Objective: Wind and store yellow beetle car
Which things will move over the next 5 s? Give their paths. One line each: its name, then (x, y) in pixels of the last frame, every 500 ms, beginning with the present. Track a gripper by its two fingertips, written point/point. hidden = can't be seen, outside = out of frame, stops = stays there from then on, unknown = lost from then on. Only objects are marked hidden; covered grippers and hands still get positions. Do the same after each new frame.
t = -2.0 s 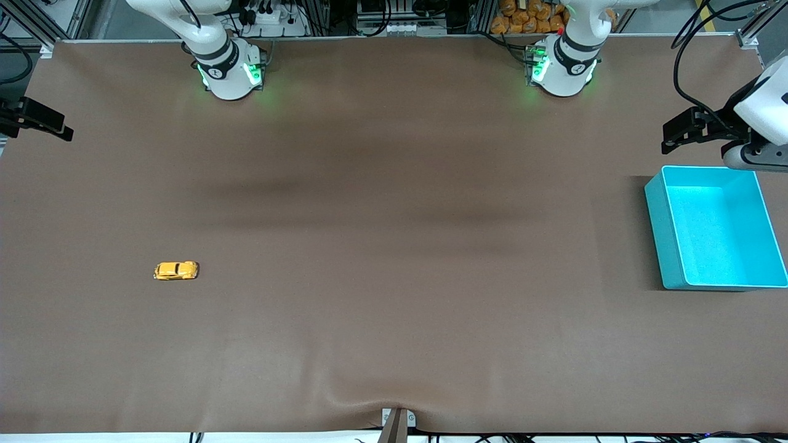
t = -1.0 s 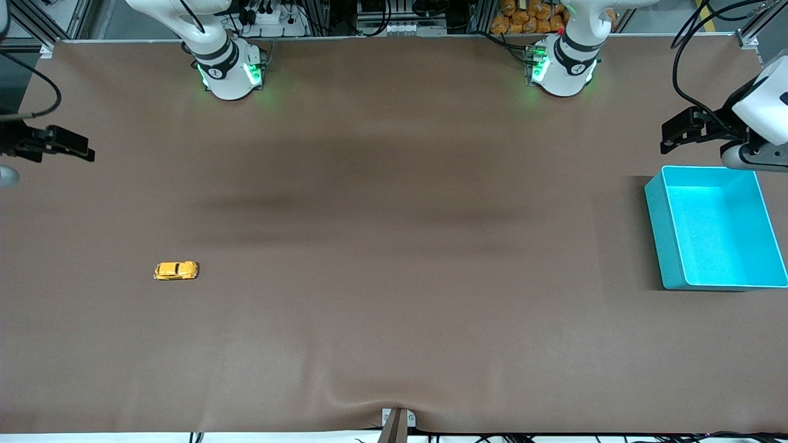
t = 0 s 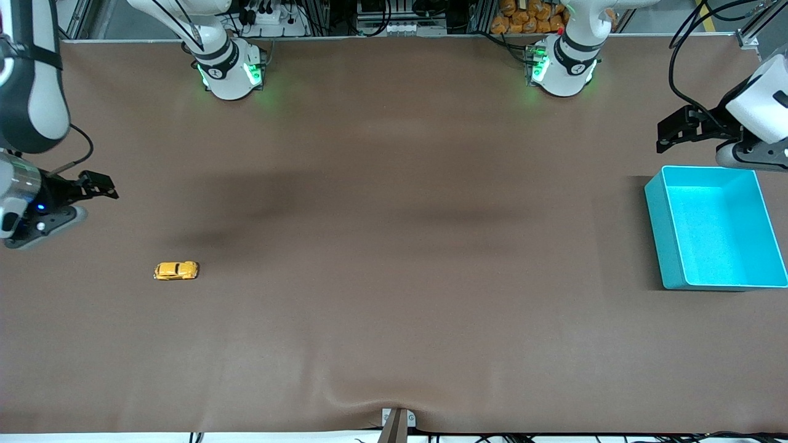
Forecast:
yellow beetle toy car: (176, 271) (176, 271) (176, 271) (176, 271) (176, 271) (176, 271) (175, 271) (174, 271) (158, 269) (134, 267) (118, 266)
robot's right gripper: (78, 216)/(115, 196) (103, 233)/(129, 202) (131, 261)/(144, 226) (158, 275)/(164, 241) (161, 282)/(167, 250) (164, 284)/(171, 253) (174, 280)/(177, 258) (175, 279)/(176, 264) (157, 278)/(159, 263) (134, 275)/(136, 261) (115, 273)/(118, 259)

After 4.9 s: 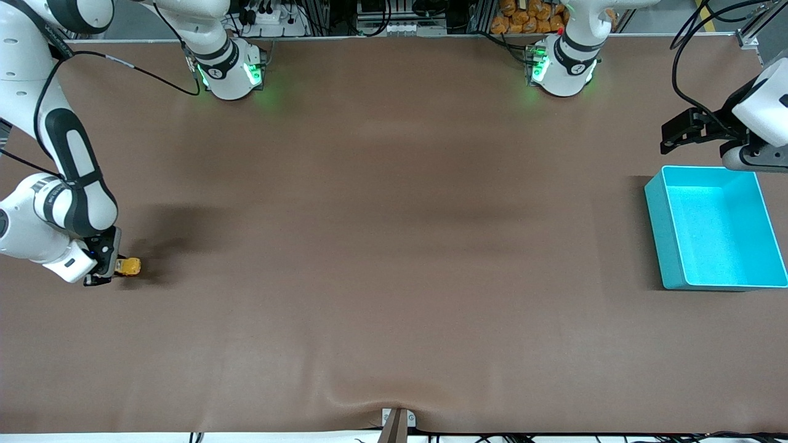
yellow beetle toy car: (119, 266) (119, 265) (176, 264) (321, 261) (462, 253) (548, 243) (566, 241) (584, 238) (597, 236) stops
robot's left gripper: (665, 149)/(719, 153) (665, 149)/(719, 153) (665, 150)/(719, 153) (664, 150)/(718, 153) (663, 150)/(717, 153) (663, 151)/(716, 154) (658, 152)/(711, 155) (647, 160)/(695, 159) (620, 213)/(652, 189) (607, 241)/(620, 208) (606, 253)/(611, 220)
robot's right gripper: (118, 274)/(121, 259) (111, 273)/(115, 253) (99, 284)/(104, 252) (99, 285)/(104, 253) (101, 285)/(105, 252) (102, 283)/(106, 250) (103, 283)/(106, 250) (102, 281)/(106, 248) (91, 272)/(100, 237) (63, 251)/(82, 215) (24, 214)/(53, 178)

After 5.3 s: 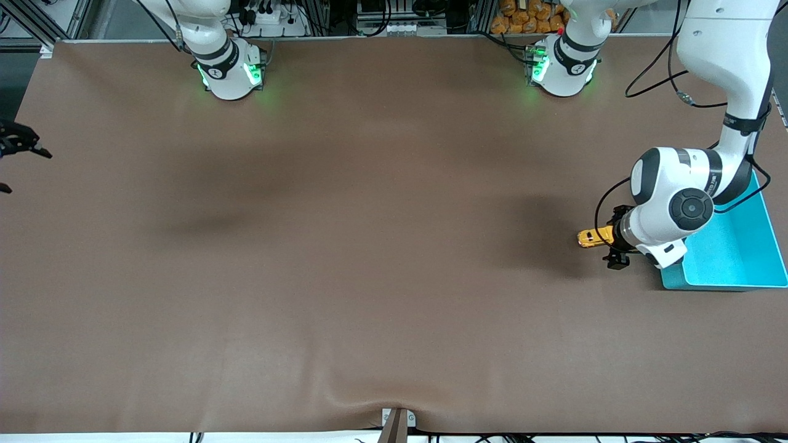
yellow beetle toy car: (597, 236) (597, 236) (597, 236) (597, 236) (597, 237) (597, 240) (613, 240) (651, 231) (689, 222) (709, 223) (709, 228)
robot's left gripper: (606, 258)/(609, 225) (603, 253)/(606, 221) (598, 253)/(601, 221) (601, 253)/(602, 223) (597, 249)/(599, 223) (597, 247)/(598, 231) (609, 251)/(611, 235) (655, 237)/(664, 221) (700, 223)/(712, 210) (704, 231)/(717, 220) (703, 235)/(716, 225)
robot's right gripper: (12, 187)/(49, 155) (38, 161)/(84, 143) (41, 145)/(90, 143) (27, 137)/(76, 142) (19, 140)/(68, 146) stops

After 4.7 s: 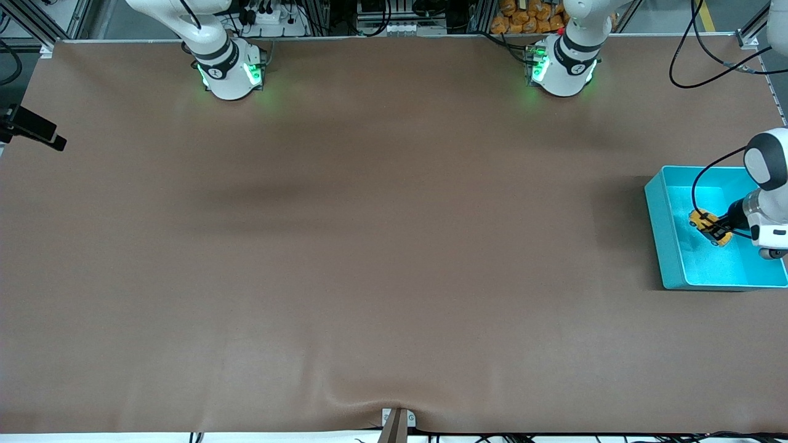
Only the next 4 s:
robot's left gripper: (705, 233)/(718, 223) (703, 235)/(716, 225) (701, 238)/(719, 225) (713, 247)/(739, 227) (737, 238)/(774, 221) (742, 204)/outside (689, 175)/(747, 171) (650, 161)/(703, 161) (652, 140)/(706, 143)

